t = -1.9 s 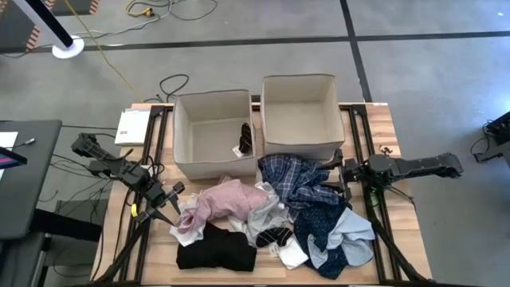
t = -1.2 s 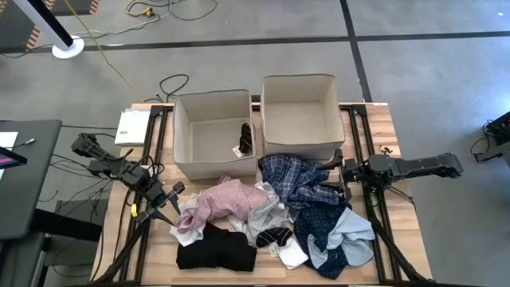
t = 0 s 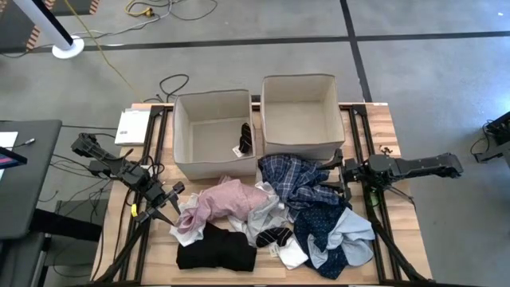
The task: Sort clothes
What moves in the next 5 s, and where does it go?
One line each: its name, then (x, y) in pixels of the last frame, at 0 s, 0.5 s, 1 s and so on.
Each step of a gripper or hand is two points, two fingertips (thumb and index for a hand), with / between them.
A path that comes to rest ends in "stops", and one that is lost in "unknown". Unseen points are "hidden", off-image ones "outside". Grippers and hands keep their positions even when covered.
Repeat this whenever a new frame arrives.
robot's right gripper: (318, 184)/(316, 169) (318, 184)/(316, 169) (318, 185)/(316, 169) (318, 184)/(316, 169) (318, 185)/(316, 169) (318, 185)/(316, 169) (318, 184)/(316, 169) (318, 184)/(316, 169) (318, 184)/(316, 169) (324, 177)/(320, 162) (337, 165)/(332, 150)

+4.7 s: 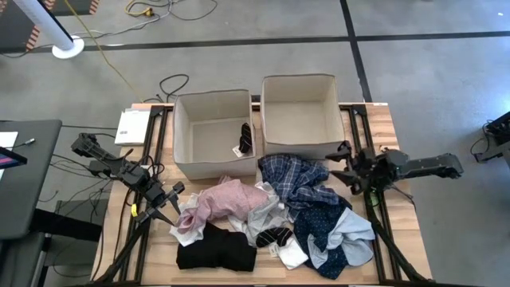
blue plaid shirt: (297, 182) (297, 182) (297, 182) (297, 182) (297, 182) (297, 182) (297, 182) (297, 183) (295, 186) (292, 188) (283, 185)
human hand: outside outside outside outside outside outside outside outside outside (416, 43)/(409, 43) (425, 120)/(418, 116)
robot's right gripper: (331, 172)/(326, 157) (338, 164)/(332, 149) (346, 159)/(340, 142) (315, 160)/(312, 139) (288, 200)/(284, 181) (298, 201)/(299, 184) (295, 197)/(296, 181) (292, 209)/(294, 192) (290, 206)/(290, 204) (283, 191)/(284, 190) (284, 170)/(285, 168)

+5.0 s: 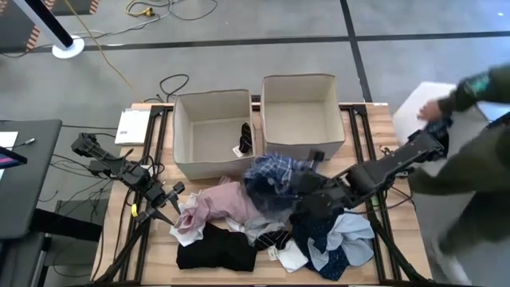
blue plaid shirt: (283, 185) (281, 195) (280, 199) (279, 194) (282, 164) (288, 149) (293, 145) (294, 153) (296, 159) stops
human hand: (425, 120)/(418, 116) (496, 238)/(491, 230) outside outside outside outside outside outside outside outside outside
robot's right gripper: (284, 170)/(285, 168) (286, 201)/(286, 194) (285, 210)/(285, 201) (281, 182)/(281, 182) (283, 123)/(283, 123) (296, 88)/(296, 88) (301, 90)/(302, 90) (305, 112)/(307, 111) (299, 113)/(306, 107) (300, 115)/(310, 104) (302, 171)/(311, 158)

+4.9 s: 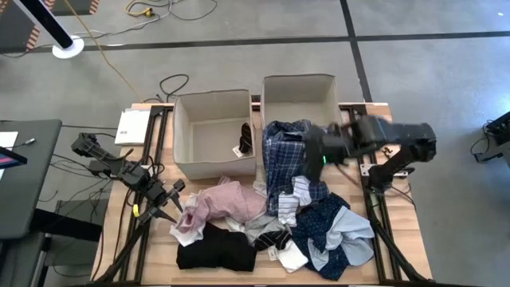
blue plaid shirt: (296, 162) (296, 162) (296, 162) (295, 162) (291, 164) (285, 165) (290, 142) (294, 142) (292, 145) stops
beige fabric bin: (302, 117) (302, 117) (302, 117) (301, 119) (298, 122) (295, 128) stops
robot's left gripper: (186, 216)/(179, 223) (191, 207)/(185, 215) (187, 214)/(180, 221) (175, 219)/(166, 226) (180, 212)/(173, 220) (189, 209)/(183, 218) (195, 213)/(189, 221) (198, 214)/(192, 222) (203, 213)/(197, 221) stops
robot's right gripper: (302, 162)/(311, 150) (296, 192)/(307, 182) (282, 174)/(293, 167) (283, 161)/(287, 159) (274, 169)/(275, 169) (271, 145)/(271, 145) (299, 96)/(299, 96) (296, 111)/(296, 111) (294, 132)/(295, 131) (283, 128)/(290, 120) (286, 142)/(294, 130)

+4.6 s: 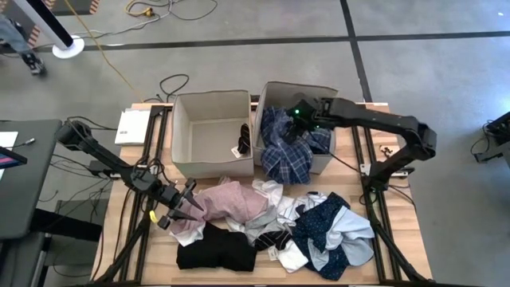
blue plaid shirt: (292, 145) (292, 145) (292, 145) (292, 145) (292, 144) (287, 146) (286, 142) (289, 136) stops
robot's right gripper: (283, 128)/(291, 119) (291, 153)/(299, 141) (309, 193)/(320, 182) (301, 188)/(311, 180) (283, 178)/(284, 177) (269, 152)/(269, 152) (294, 91)/(294, 91) (283, 126)/(283, 126) (285, 138)/(285, 137) (285, 128)/(288, 124) (284, 134)/(289, 125)

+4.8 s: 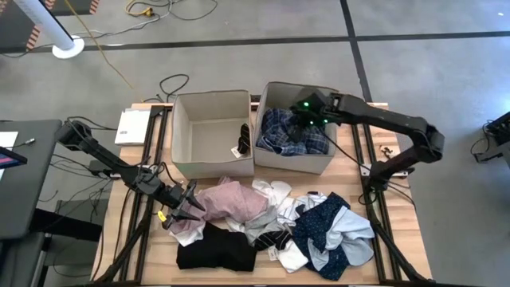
blue plaid shirt: (291, 135) (290, 135) (288, 135) (288, 135) (288, 135) (290, 135) (300, 135) stops
pink shirt: (219, 206) (219, 206) (219, 206) (219, 206) (219, 206) (219, 206) (219, 206) (222, 204) (225, 201) (228, 199) (230, 201)
beige fabric bin: (296, 128) (294, 128) (293, 128) (292, 128) (292, 128) (292, 128) (304, 128) stops
robot's left gripper: (205, 212)/(200, 220) (205, 212)/(200, 220) (205, 212)/(200, 220) (205, 212)/(200, 220) (205, 212)/(200, 220) (205, 212)/(200, 220) (205, 212)/(200, 220) (210, 206)/(207, 215) (224, 198)/(220, 215) (229, 195)/(226, 212) (228, 204)/(228, 205)
robot's right gripper: (286, 127)/(291, 120) (281, 142)/(284, 134) (277, 149)/(279, 145) (270, 152)/(271, 150) (271, 145)/(272, 143) (277, 150)/(279, 149) (284, 146)/(285, 144) (282, 132)/(285, 128) (282, 143)/(286, 134) (285, 155)/(287, 144) (286, 173)/(286, 160)

